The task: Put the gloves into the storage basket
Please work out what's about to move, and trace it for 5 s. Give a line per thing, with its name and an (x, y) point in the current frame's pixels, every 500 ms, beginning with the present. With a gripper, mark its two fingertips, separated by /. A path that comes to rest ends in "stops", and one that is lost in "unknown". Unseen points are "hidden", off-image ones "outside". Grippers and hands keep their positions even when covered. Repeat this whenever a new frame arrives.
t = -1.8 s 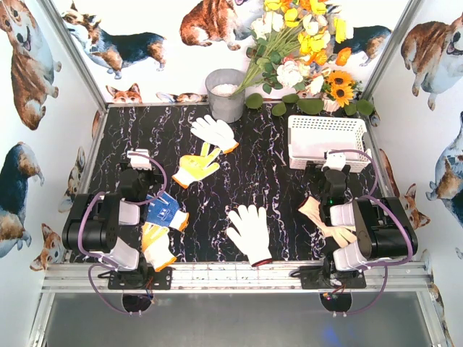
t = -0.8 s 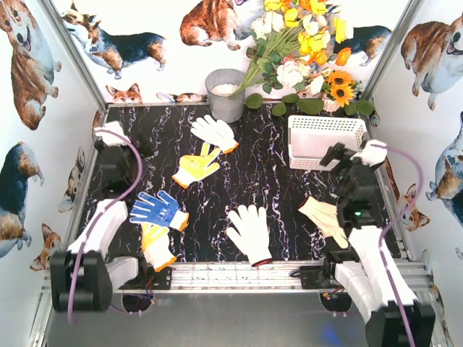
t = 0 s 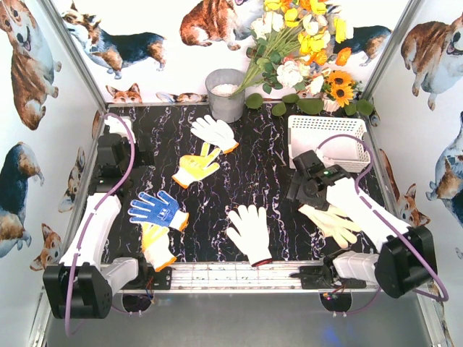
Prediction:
white knit glove with red cuff trim: (330, 220) (330, 220) (328, 219) (323, 220) (307, 216) (289, 204) (273, 194) (270, 194) (259, 185) (244, 186) (235, 199)
robot's left gripper: (124, 150)/(150, 148) (115, 148)/(143, 146) (116, 150)/(144, 147) (121, 151)/(149, 149) (137, 149)/(164, 152) (217, 183)/(237, 191) (256, 190)/(275, 198) (272, 186)/(277, 188) (266, 178)/(266, 178) (241, 181)/(241, 181) (236, 196)/(236, 196)
robot's right gripper: (295, 200)/(315, 207) (302, 204)/(311, 207) (300, 208)/(302, 208) (297, 208)/(297, 208) (288, 199)/(288, 199) (275, 180)/(275, 180) (274, 173)/(274, 173) (276, 172)/(276, 172) (283, 178)/(290, 182) (268, 178)/(286, 176) (246, 194)/(256, 182)

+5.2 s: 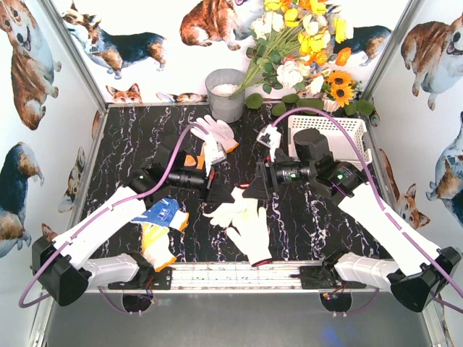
white knit glove with red cuff trim: (234, 206) (237, 184) (260, 151) (239, 181) (235, 189) stops
white knit glove with red cuff trim: (250, 234) (250, 234) (250, 234) (250, 234) (250, 234) (250, 234) (250, 234) (250, 234) (247, 234) (256, 225) (280, 219)
robot's left gripper: (234, 200)/(234, 200) (202, 163)/(218, 178) (170, 149)/(191, 155) (172, 155)/(192, 162) (176, 155)/(195, 162) (179, 181)/(198, 184) (157, 178)/(181, 180) (157, 178)/(181, 180) (159, 180)/(182, 181) (171, 182)/(194, 186) (208, 199)/(226, 204)
robot's right gripper: (243, 194)/(247, 187) (243, 168)/(243, 168) (257, 140)/(257, 140) (226, 190)/(226, 190) (219, 191)/(228, 186) (258, 201)/(270, 202) (265, 227)/(274, 231) (264, 232)/(272, 235) (263, 234)/(264, 235) (270, 221)/(270, 221) (300, 217)/(300, 217)

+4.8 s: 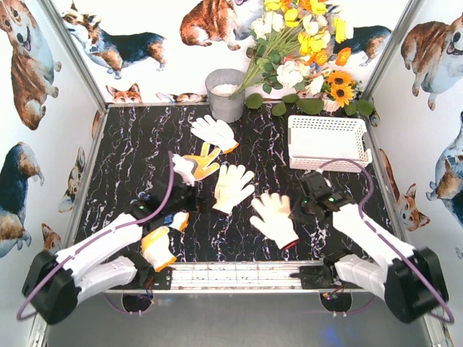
white knit glove with red cuff trim: (231, 189) (231, 189) (231, 189) (237, 199) (238, 208) (239, 214) stops
white knit glove with red cuff trim: (275, 220) (289, 218) (287, 218) (285, 216) (287, 215) (284, 214) (276, 212) (270, 209) (303, 204) (292, 210) (276, 210)
robot's left gripper: (197, 194)/(217, 200) (218, 199)/(228, 202) (225, 205)/(230, 206) (237, 223)/(242, 225) (236, 233)/(248, 238) (230, 215)/(251, 223) (219, 209)/(241, 216) (213, 212)/(235, 217) stops
robot's right gripper: (291, 216)/(291, 216) (305, 219)/(305, 219) (303, 220)/(303, 220) (300, 218)/(300, 218) (301, 216)/(301, 216) (305, 204)/(305, 204) (305, 203)/(305, 203) (279, 206)/(279, 206) (308, 192)/(308, 192) (302, 199)/(302, 199) (275, 203)/(275, 203)

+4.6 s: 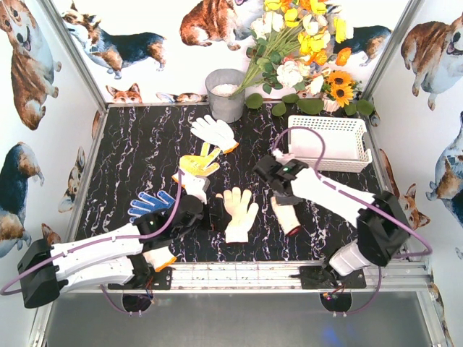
white knit glove with red cuff trim: (284, 212) (273, 209) (261, 207) (266, 205) (274, 204) (281, 203) (281, 205) (277, 204) (273, 202) (267, 197) (264, 194)
robot's left gripper: (209, 212)/(231, 216) (217, 208)/(239, 213) (238, 201)/(260, 209) (252, 199)/(274, 209) (262, 204)/(263, 204) (292, 210)/(292, 210) (270, 211)/(270, 211) (265, 210)/(265, 210) (262, 211)/(263, 211) (255, 208)/(260, 208) (253, 208)/(258, 207)
robot's right gripper: (292, 202)/(292, 202) (271, 202)/(271, 202) (267, 192)/(267, 192) (268, 189)/(268, 189) (273, 187)/(273, 187) (302, 190)/(302, 190) (272, 187)/(284, 192) (281, 202)/(286, 204) (279, 192)/(283, 194) (271, 190)/(279, 194) (268, 207)/(274, 212)

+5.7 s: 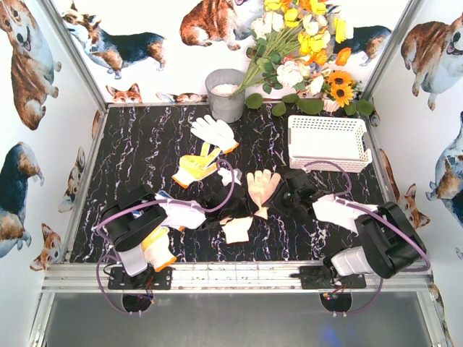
white knit glove with red cuff trim: (262, 192) (260, 191) (249, 189) (233, 189) (229, 197) (229, 205) (231, 209) (234, 212) stops
robot's left gripper: (256, 208)/(258, 208) (256, 206)/(256, 206) (251, 194)/(251, 194) (232, 199)/(232, 199) (230, 208)/(230, 208) (229, 220)/(229, 220) (222, 230)/(234, 226) (224, 230)/(231, 227) (229, 230)/(232, 229) stops
robot's right gripper: (264, 205)/(268, 208) (266, 206)/(267, 207) (257, 196)/(258, 196) (239, 197)/(240, 197) (239, 204)/(240, 204) (240, 214)/(241, 214) (242, 218)/(255, 217) (249, 227)/(259, 229) (246, 231)/(252, 232) (246, 233)/(249, 233) (246, 230)/(248, 231)

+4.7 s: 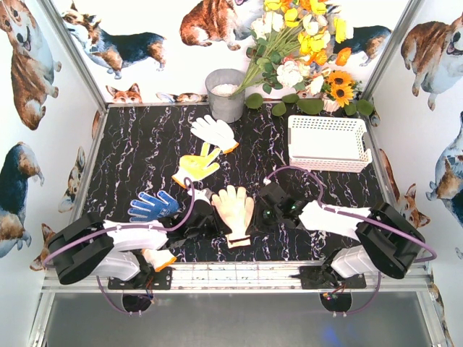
white knit glove with red cuff trim: (235, 219) (235, 221) (235, 225) (234, 228) (235, 232) (236, 236) (237, 240) stops
white knit glove with red cuff trim: (234, 213) (234, 214) (234, 217) (234, 220) (235, 223) (236, 230) (237, 234) (237, 235) (238, 236) stops
robot's left gripper: (232, 231)/(232, 231) (231, 230)/(231, 230) (230, 233)/(230, 233) (229, 234)/(229, 234) (229, 238)/(229, 238) (231, 249)/(231, 249) (232, 258)/(232, 258) (232, 258)/(232, 258) (233, 251)/(233, 251) (232, 258)/(232, 258) (233, 260)/(233, 260)
robot's right gripper: (247, 233)/(248, 233) (248, 233)/(249, 234) (247, 239)/(248, 239) (247, 237)/(248, 237) (247, 239)/(248, 240) (249, 251)/(250, 251) (250, 259)/(251, 260) (250, 259)/(252, 259) (253, 257)/(254, 257) (252, 264)/(256, 264) (246, 262)/(252, 263)

